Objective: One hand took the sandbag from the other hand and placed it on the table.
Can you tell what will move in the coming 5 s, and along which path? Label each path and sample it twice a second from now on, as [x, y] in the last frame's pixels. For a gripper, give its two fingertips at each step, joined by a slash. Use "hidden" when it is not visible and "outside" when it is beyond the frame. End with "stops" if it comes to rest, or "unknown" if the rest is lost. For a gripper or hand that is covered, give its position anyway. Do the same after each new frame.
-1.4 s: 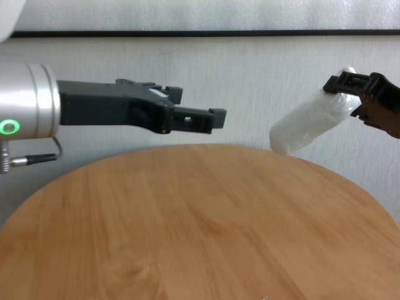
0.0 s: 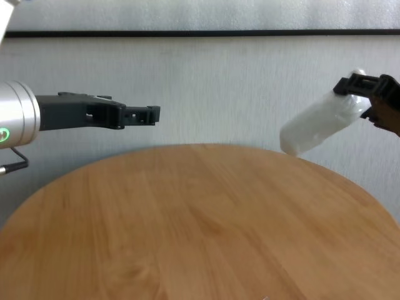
white plastic-wrapped sandbag: [325, 117] [343, 123] [364, 137] [383, 154] [371, 174] [364, 181] [358, 187] [357, 193] [360, 198] [358, 198] [356, 196]
robot's right gripper: [338, 81]/[352, 100] [354, 87]/[369, 106] [375, 102]/[390, 120] [389, 118]/outside [378, 140]/[396, 156] [363, 155]/[381, 169] [355, 154]/[374, 168] [353, 151]/[379, 171] [351, 149]/[383, 174] [347, 142]/[379, 166] [329, 122]/[361, 142]

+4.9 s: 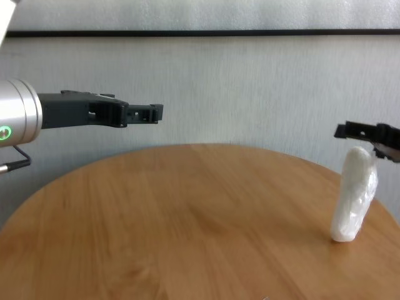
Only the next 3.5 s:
white plastic-wrapped sandbag: [355, 194] [359, 202] [354, 202] stops
robot's right gripper: [333, 126]/[366, 147] [310, 104]/[342, 122] [291, 77]/[323, 91] [275, 58]/[307, 69] [250, 56]/[284, 63] [219, 59]/[255, 64] [192, 64]/[229, 68] [175, 67]/[214, 70]

